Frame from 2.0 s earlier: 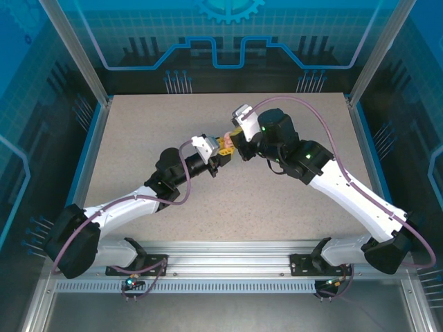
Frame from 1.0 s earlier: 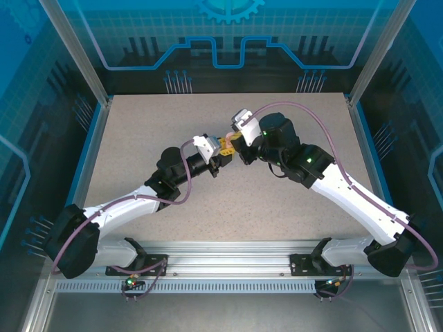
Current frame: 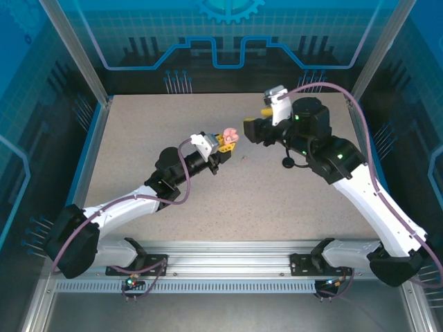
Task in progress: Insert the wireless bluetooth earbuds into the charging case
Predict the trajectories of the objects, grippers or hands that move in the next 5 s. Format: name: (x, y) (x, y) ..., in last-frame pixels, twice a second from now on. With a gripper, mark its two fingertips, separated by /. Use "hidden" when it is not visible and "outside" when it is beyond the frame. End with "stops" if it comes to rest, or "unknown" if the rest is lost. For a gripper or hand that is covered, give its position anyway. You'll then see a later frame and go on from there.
pink charging case: (230, 136) (224, 127) (216, 122) (209, 121) stops
pink earbud: (228, 138) (221, 129) (214, 124) (206, 123) stops
robot's left gripper: (230, 139)/(233, 143) (223, 129)/(227, 133) (216, 125)/(221, 128) (209, 124)/(213, 127) stops
robot's right gripper: (246, 121)/(262, 113) (255, 136)/(270, 139) (244, 154)/(255, 160) (239, 153)/(248, 158) (241, 158)/(249, 162) (242, 158)/(249, 162) (244, 157)/(250, 160) (243, 156)/(250, 160) (242, 157)/(248, 159) (242, 158)/(245, 159) (243, 156)/(245, 157)

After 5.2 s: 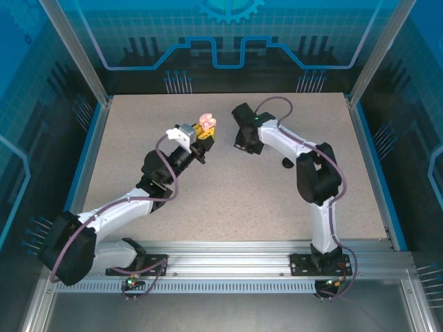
pink charging case: (208, 122) (214, 126) (226, 131) (230, 133) stops
pink earbud: (206, 124) (212, 128) (224, 133) (229, 134) stops
robot's left gripper: (208, 125)/(212, 128) (214, 129)/(217, 132) (228, 135)/(231, 139) (231, 135)/(234, 140) stops
robot's right gripper: (245, 148)/(247, 149) (254, 116)/(257, 116) (247, 110)/(250, 110) (237, 125)/(240, 124) (238, 129)/(241, 128) (236, 129)/(239, 128) stops

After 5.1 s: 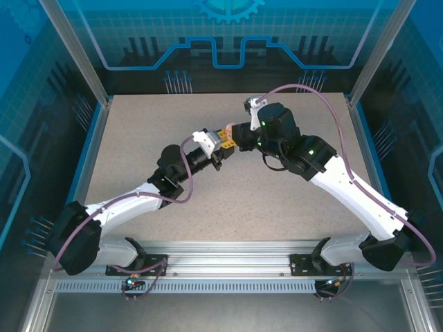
pink charging case: (232, 131) (232, 131) (233, 130) (235, 133) (238, 137) (239, 139) (239, 141) (235, 153) (233, 161) hidden hidden
robot's left gripper: (233, 134)/(237, 138) (234, 132)/(237, 137) (234, 132)/(237, 137) (236, 136)/(239, 140) (238, 139)/(241, 143) (240, 142)/(243, 146) (239, 141)/(242, 145) (234, 153)/(238, 156) (229, 169)/(232, 170) (237, 163)/(240, 164) (240, 163)/(244, 163)
robot's right gripper: (234, 129)/(238, 128) (232, 130)/(240, 129) (249, 117)/(264, 116) (248, 102)/(261, 102) (229, 119)/(237, 118) (239, 132)/(247, 130) (258, 132)/(272, 132) (269, 167)/(284, 169) (274, 174)/(289, 176) (277, 173)/(292, 175) (278, 172)/(293, 175)

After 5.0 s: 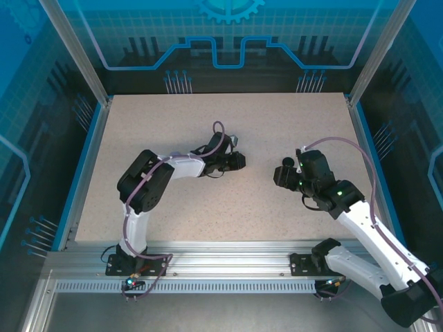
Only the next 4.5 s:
robot's left gripper: (240, 163)/(244, 163) (234, 166)/(241, 165) (223, 165)/(238, 163) (197, 150)/(219, 150) (173, 145)/(198, 149) (140, 142)/(167, 143) (145, 157)/(169, 159) (149, 155)/(172, 158) (145, 151)/(168, 152) (146, 153)/(168, 154)
robot's right gripper: (278, 172)/(293, 175) (278, 170)/(294, 172) (278, 167)/(295, 170) (278, 160)/(304, 164) (298, 146)/(327, 151) (318, 151)/(343, 160) (308, 159)/(334, 164) (299, 157)/(324, 159) (287, 153)/(311, 150) (286, 154)/(309, 151)

